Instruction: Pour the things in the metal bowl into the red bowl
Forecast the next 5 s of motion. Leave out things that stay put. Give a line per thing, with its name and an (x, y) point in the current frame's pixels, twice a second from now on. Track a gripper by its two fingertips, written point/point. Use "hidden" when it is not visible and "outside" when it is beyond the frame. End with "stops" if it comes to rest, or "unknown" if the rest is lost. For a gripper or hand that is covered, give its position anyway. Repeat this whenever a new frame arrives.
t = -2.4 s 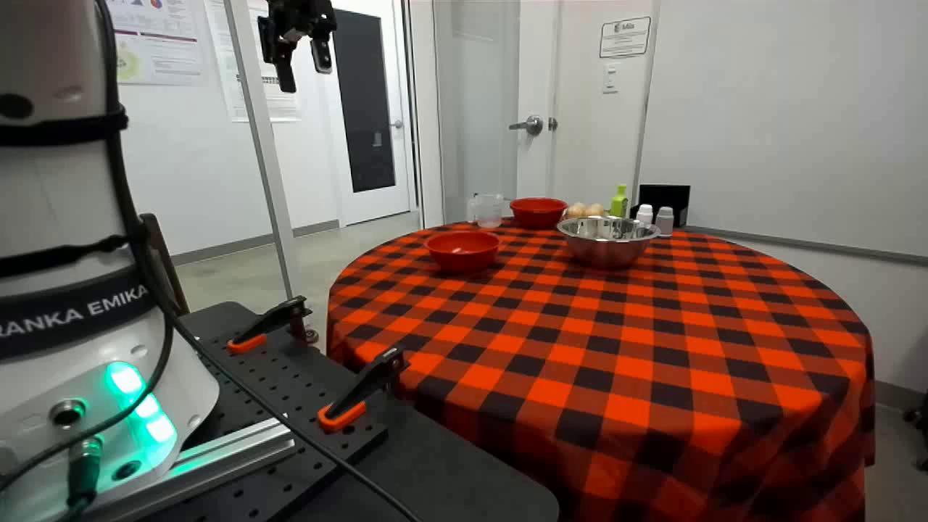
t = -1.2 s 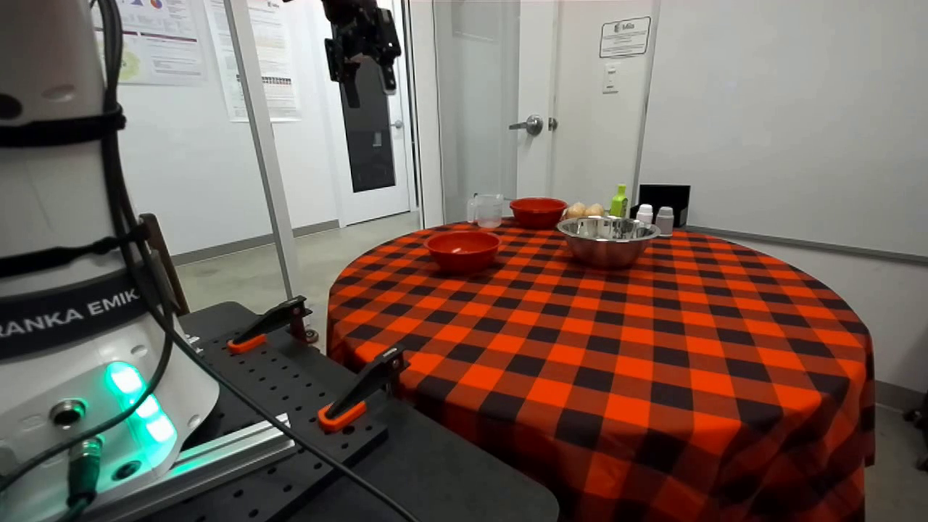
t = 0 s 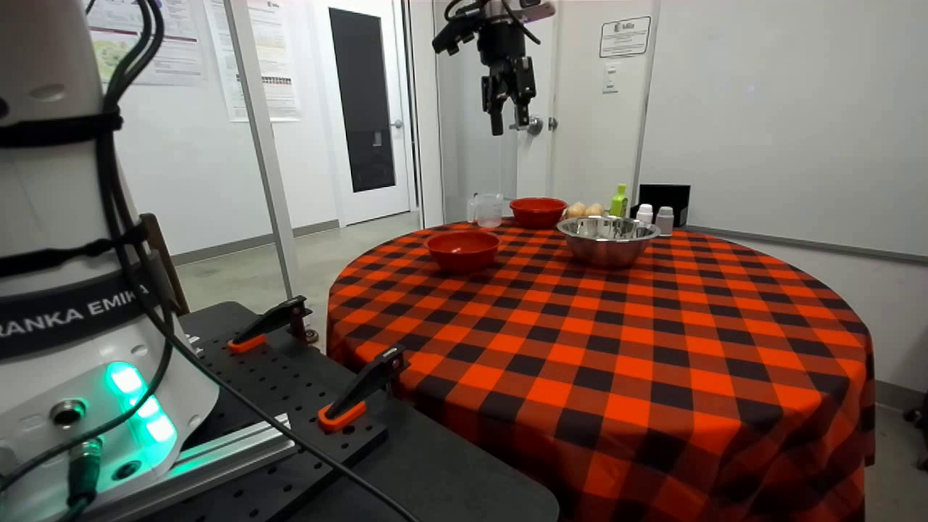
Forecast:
metal bowl: (606, 241) (606, 241) (606, 241) (606, 241) (606, 241) (606, 241) (606, 241) (603, 239) (595, 235) (586, 227) (573, 216)
gripper: (524, 131)/(501, 137) (553, 155)/(542, 155) (563, 183)/(566, 177) (563, 213)/(570, 204) (576, 229)/(585, 218) (576, 248)/(589, 237) (579, 261)/(586, 255) (587, 251)/(588, 249) (587, 242)/(588, 241) (584, 241)/(584, 240) (589, 225)/(588, 224)

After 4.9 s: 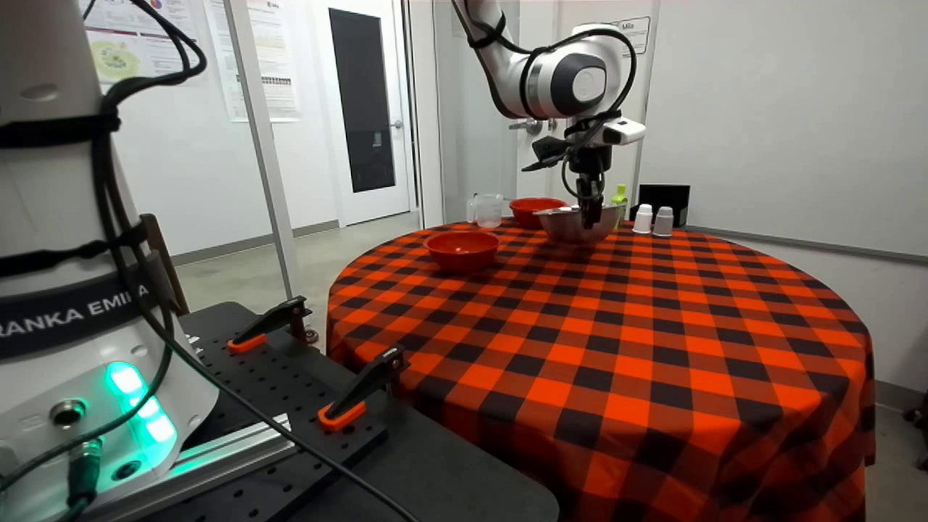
metal bowl: (579, 222) (557, 204) (532, 201) (521, 197) (509, 193) (500, 190) (497, 190) (496, 189) (491, 192) (485, 190) (480, 189)
gripper: (587, 233)/(586, 231) (582, 209)/(580, 208) (564, 203)/(562, 202) (556, 190)/(553, 190) (545, 181)/(542, 182) (542, 176)/(539, 177) (536, 174)/(533, 175) (536, 165)/(534, 167) (521, 165)/(518, 168) (510, 158)/(508, 160) (504, 156)/(502, 158)

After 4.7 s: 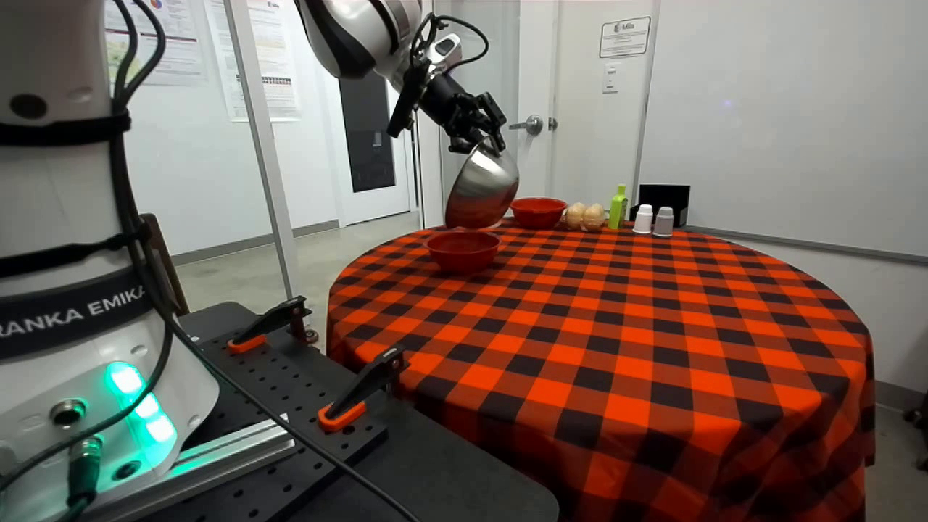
metal bowl: (481, 188) (478, 190) (478, 196) (484, 196) (487, 191) (487, 189) (486, 188) (486, 186) (487, 177) (487, 168) (489, 163)
gripper: (507, 156)/(505, 158) (501, 157)/(500, 160) (499, 163)/(497, 166) (502, 162)/(501, 165) (503, 154)/(502, 157) (501, 149)/(500, 151) (502, 145)/(501, 148) (497, 149)/(496, 152) (494, 137)/(493, 140) (489, 123)/(489, 126) (491, 115)/(490, 118)

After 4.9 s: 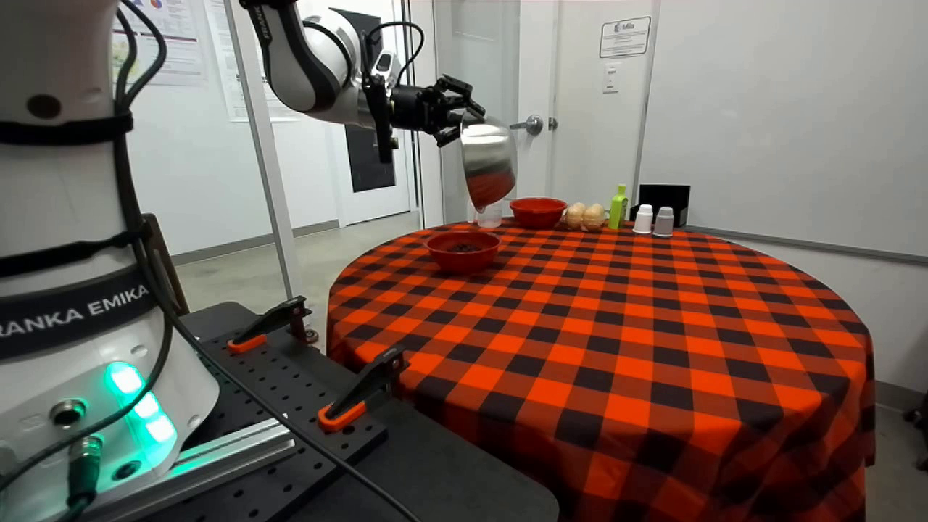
metal bowl: (489, 164) (488, 160) (480, 187) (506, 185) (522, 190) (534, 189) (562, 195) (563, 232) (552, 249) (542, 265) (531, 267)
gripper: (490, 117)/(490, 120) (487, 113)/(487, 117) (492, 146)/(491, 149) (534, 159)/(533, 161) (547, 179)/(545, 180) (547, 191)/(546, 191) (557, 204)/(558, 202) (546, 251)/(547, 249) (523, 279)/(524, 277) (513, 284)/(522, 273) (464, 296)/(484, 265)

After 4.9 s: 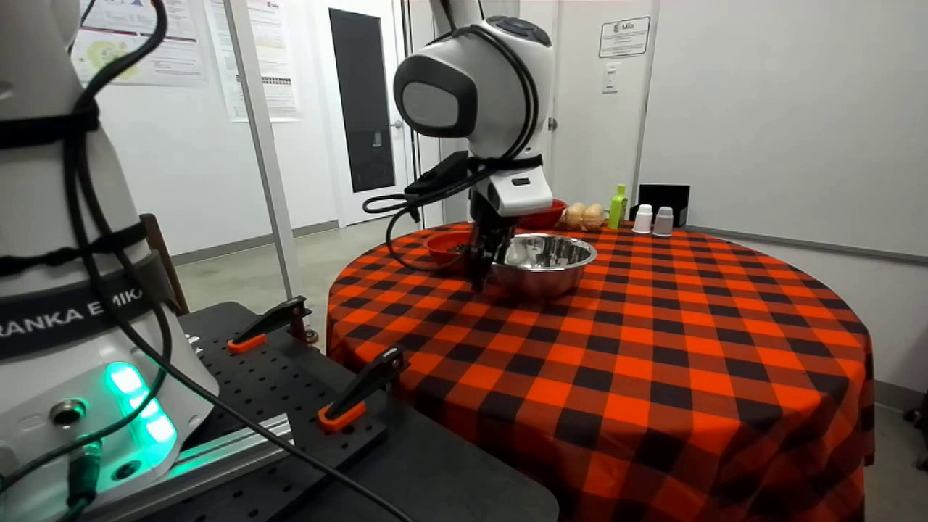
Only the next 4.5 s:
metal bowl: (538, 265) (513, 270) stops
gripper: (480, 293)/(498, 267) (425, 297)/(446, 262) (390, 273)/(398, 243) (455, 276)/(435, 252) (490, 316)/(451, 301) (505, 314)/(454, 308) (509, 236)/(460, 226) (529, 130)/(484, 123) (532, 28)/(487, 29) (530, 39)/(485, 40)

